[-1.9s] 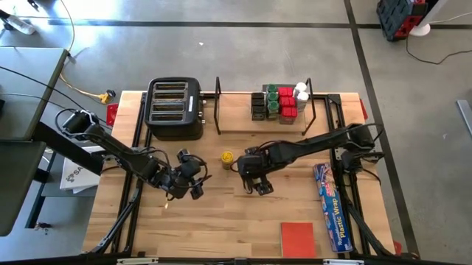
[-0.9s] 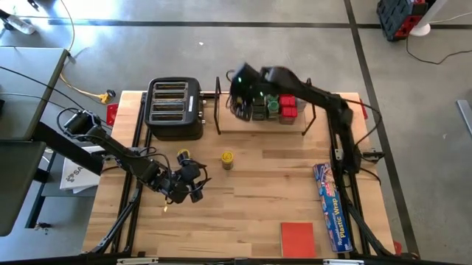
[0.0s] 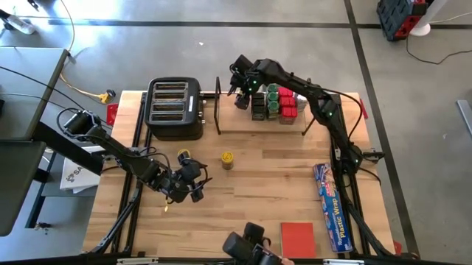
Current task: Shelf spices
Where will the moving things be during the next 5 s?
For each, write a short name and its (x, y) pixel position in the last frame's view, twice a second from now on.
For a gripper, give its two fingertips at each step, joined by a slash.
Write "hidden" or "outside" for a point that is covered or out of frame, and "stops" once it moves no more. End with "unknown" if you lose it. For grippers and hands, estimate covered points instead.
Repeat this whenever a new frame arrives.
yellow-lidded spice jar: (227, 160) (227, 160) (227, 160) (227, 160) (229, 161) (241, 154) (244, 119) (244, 110) stops
robot's left gripper: (208, 166)/(212, 177) (208, 167)/(212, 179) (211, 166)/(215, 177) (220, 157)/(224, 171) (230, 153)/(234, 167) (241, 147)/(244, 156) (244, 108)/(248, 115) (244, 102)/(249, 112) (244, 96)/(249, 107) (235, 109)/(237, 116) (238, 107)/(239, 109)
robot's right gripper: (239, 101)/(243, 93) (241, 98)/(245, 88) (233, 106)/(234, 93) (260, 149)/(259, 133) (280, 169)/(284, 151) (293, 170)/(300, 156) (291, 171)/(298, 158) stops

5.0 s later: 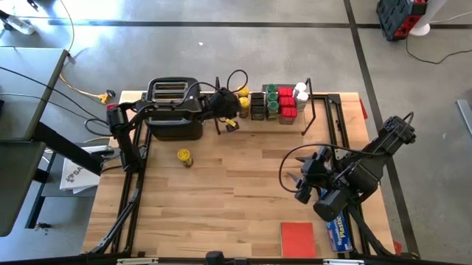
yellow-lidded spice jar: (185, 158) (185, 158) (185, 158) (186, 158) (201, 163) (205, 162) (212, 163) (215, 163) (218, 164) (242, 132) (247, 120)
robot's left gripper: (238, 107)/(239, 109) (229, 134)/(229, 136) (171, 174)/(172, 176) (176, 158)/(177, 161) (196, 168)/(197, 172) (199, 161)/(205, 170) (210, 153)/(215, 162) (213, 154)/(216, 165) (218, 156)/(221, 166) (242, 122)/(246, 132) (248, 109)/(252, 119)
robot's right gripper: (288, 173)/(296, 159) (282, 176)/(288, 162) (263, 182)/(266, 167) (264, 187)/(266, 172) (263, 187)/(266, 172) (264, 187)/(267, 172) (255, 174)/(259, 159) (223, 177)/(224, 163) (235, 177)/(237, 163) (260, 166)/(266, 152) (267, 174)/(272, 159)

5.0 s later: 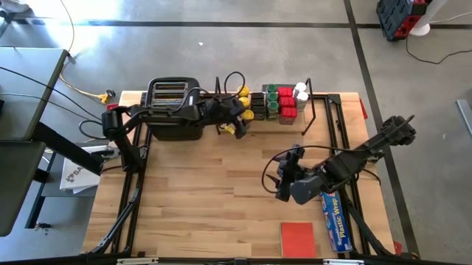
robot's left gripper: (248, 109)/(252, 119) (245, 107)/(249, 117) (243, 103)/(249, 114) (238, 115)/(240, 123) (239, 116)/(239, 118) (231, 117)/(232, 119) (189, 131)/(189, 131) (187, 143)/(187, 143) (180, 142)/(180, 142) (186, 145)/(186, 145) (186, 144)/(186, 144)
robot's right gripper: (267, 174)/(272, 159) (267, 173)/(272, 159) (266, 173)/(272, 159) (266, 171)/(272, 157) (266, 171)/(272, 156) (283, 165)/(288, 151) (310, 159)/(309, 153) (303, 158)/(302, 153) (300, 153)/(299, 149) (297, 155)/(297, 151) (298, 156)/(297, 153)

